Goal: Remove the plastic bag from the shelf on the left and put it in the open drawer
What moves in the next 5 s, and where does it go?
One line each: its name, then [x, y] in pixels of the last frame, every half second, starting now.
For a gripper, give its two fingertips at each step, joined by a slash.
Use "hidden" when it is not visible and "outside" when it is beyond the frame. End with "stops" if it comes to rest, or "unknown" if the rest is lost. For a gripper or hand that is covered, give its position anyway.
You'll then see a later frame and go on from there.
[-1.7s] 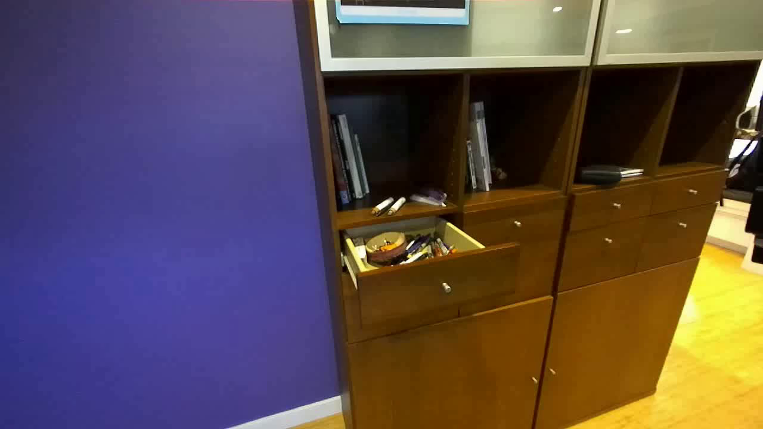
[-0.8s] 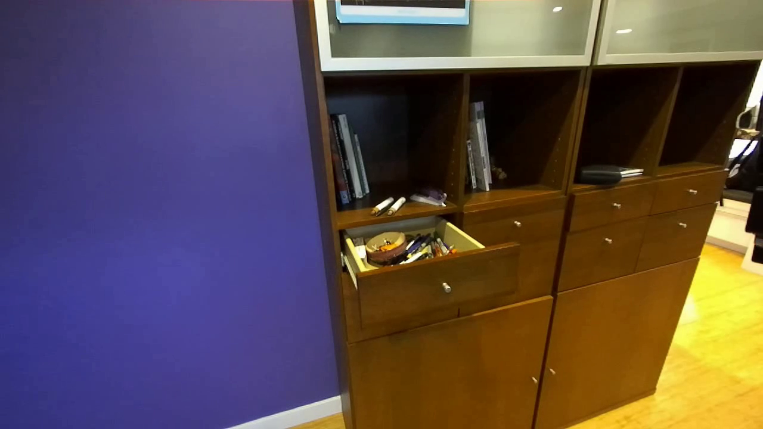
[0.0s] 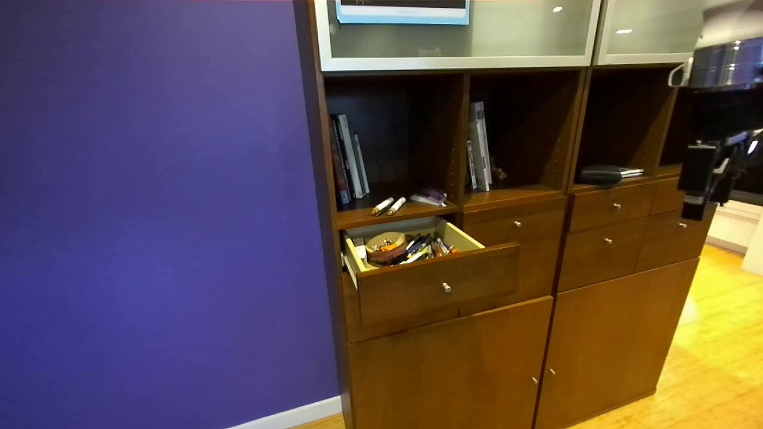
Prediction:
gripper: [719, 201]/[693, 217] [608, 169]/[581, 182] [530, 167]/[501, 174] [521, 168]/[491, 174] [506, 173]/[475, 177] [481, 180]/[449, 183] [468, 176]/[437, 182] [455, 178]/[425, 187] [452, 182]/[423, 190] stops

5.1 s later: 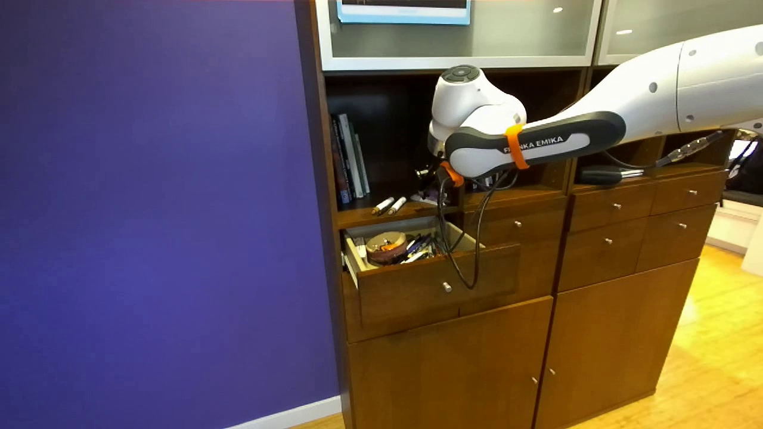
purple and clear plastic bag: [429, 197] [429, 197] [429, 197] [429, 197] [429, 197] [426, 196] [421, 194] [417, 193] [417, 197] [416, 200] [399, 217]
gripper: [451, 188]/[424, 195] [448, 186]/[434, 191] [444, 183]/[428, 189] [444, 186]/[427, 193] [439, 189]/[419, 196] [440, 187]/[421, 192] [433, 189]/[422, 191] [425, 185]/[413, 186] [434, 181]/[423, 185] [436, 188]/[425, 192] [408, 212]/[399, 216]

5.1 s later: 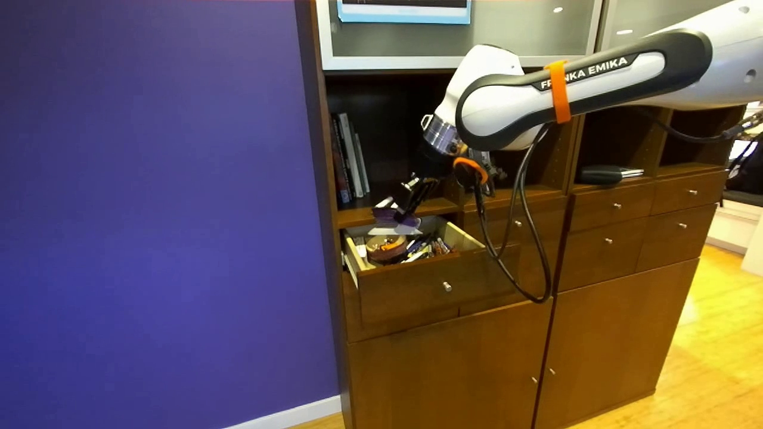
purple and clear plastic bag: [396, 220] [410, 239] [405, 247] [413, 249] [420, 250] stops
gripper: [407, 216]/[399, 220] [420, 230]/[414, 235] [421, 242]/[415, 248] [430, 241]/[423, 246] [438, 249]/[432, 255] [445, 253]/[440, 259] [443, 246]/[433, 255] [453, 214]/[432, 224] [484, 193]/[449, 195] [506, 166]/[464, 163] [511, 163]/[468, 160]

